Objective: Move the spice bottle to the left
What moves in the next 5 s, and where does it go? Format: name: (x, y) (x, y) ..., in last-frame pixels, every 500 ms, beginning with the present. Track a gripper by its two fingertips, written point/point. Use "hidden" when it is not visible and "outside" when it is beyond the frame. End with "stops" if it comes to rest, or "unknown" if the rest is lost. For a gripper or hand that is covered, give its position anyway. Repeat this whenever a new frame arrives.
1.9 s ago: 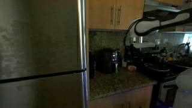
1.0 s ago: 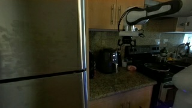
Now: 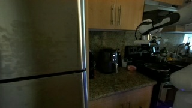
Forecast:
gripper: (150, 57)/(141, 55) (152, 60)/(145, 58) (152, 60)/(146, 58) (145, 63)/(143, 60) (143, 62)/(141, 59) (137, 60)/(139, 58) (136, 60)/(138, 58) (132, 61)/(134, 59) (130, 60)/(134, 58) (129, 61)/(133, 59) (129, 61)/(132, 60)

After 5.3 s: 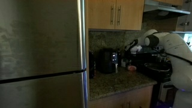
spice bottle: (128, 63) (128, 63) (128, 63) (128, 63) (128, 63) (128, 63) (128, 63) (129, 62) (136, 58) (142, 56) (148, 55)
gripper: (130, 61)/(131, 60) (130, 61)/(132, 60) (129, 60)/(133, 58) (130, 58)/(135, 57) (129, 58)/(134, 58) (128, 58)/(132, 59) (128, 58)/(131, 58) (128, 58)/(131, 58) (134, 54)/(136, 54) (141, 51)/(143, 51) (146, 51)/(146, 50)

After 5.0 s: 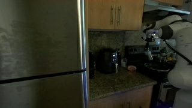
spice bottle: (148, 55) (148, 56) (144, 58) (139, 60) (133, 61) (128, 63) (124, 65) (117, 67) (110, 68) (103, 70) (98, 75)
gripper: (146, 51)/(146, 50) (146, 52)/(145, 51) (143, 54)/(140, 54) (137, 56)/(134, 55) (136, 57)/(132, 57) (129, 57)/(125, 57) (126, 60)/(121, 59) (115, 60)/(110, 59) (112, 62)/(107, 61) (106, 63)/(100, 62) (101, 66)/(95, 65)

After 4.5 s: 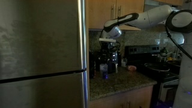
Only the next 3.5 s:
spice bottle: (104, 70) (98, 75) (95, 79) (93, 81) (93, 82) stops
gripper: (106, 63)/(100, 62) (102, 65)/(96, 64) (97, 73)/(92, 72) (96, 77)/(91, 76) (95, 77)/(90, 76) (97, 79)/(88, 76) (96, 77)/(87, 75) (96, 77)/(88, 75)

